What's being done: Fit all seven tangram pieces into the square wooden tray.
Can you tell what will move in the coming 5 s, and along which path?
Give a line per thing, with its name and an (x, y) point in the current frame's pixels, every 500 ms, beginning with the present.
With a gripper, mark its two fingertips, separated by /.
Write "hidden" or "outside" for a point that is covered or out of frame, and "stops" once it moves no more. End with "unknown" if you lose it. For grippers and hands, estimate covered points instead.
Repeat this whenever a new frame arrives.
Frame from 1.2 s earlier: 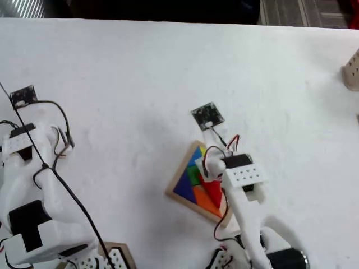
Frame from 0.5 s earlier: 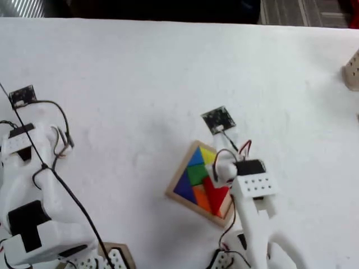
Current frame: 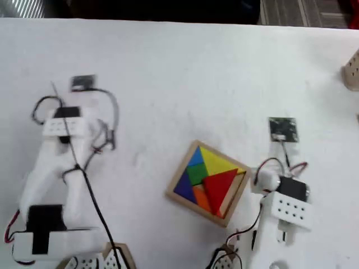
red triangle piece: (218, 187) (218, 187) (219, 187) (225, 189) (227, 190) (227, 190) (226, 190) (213, 186) (210, 185) stops
square wooden tangram tray: (209, 184) (209, 184) (209, 184) (209, 184) (209, 184) (209, 184) (209, 184) (194, 183) (191, 183) stops
left gripper: (104, 133)/(96, 133) (159, 156)/(153, 153) (206, 178)/(200, 173) (216, 192)/(211, 186) (214, 189)/(210, 183) (190, 165)/(184, 160) (135, 142)/(128, 141) (120, 143)/(112, 142) (113, 146)/(105, 145) (107, 156)/(100, 155) (102, 164)/(94, 163)
right gripper: (261, 183)/(254, 182) (274, 186)/(267, 184) (285, 189)/(277, 186) (285, 188)/(277, 186) (285, 188)/(277, 186) (277, 188)/(269, 186) (243, 186)/(235, 186) (222, 175)/(214, 177) (235, 168)/(227, 169) (243, 167)/(235, 168) (247, 171)/(238, 171)

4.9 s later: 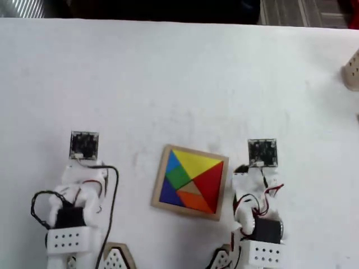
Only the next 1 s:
left gripper: (103, 165)/(95, 164) (102, 175)/(94, 174) (103, 184)/(95, 183)

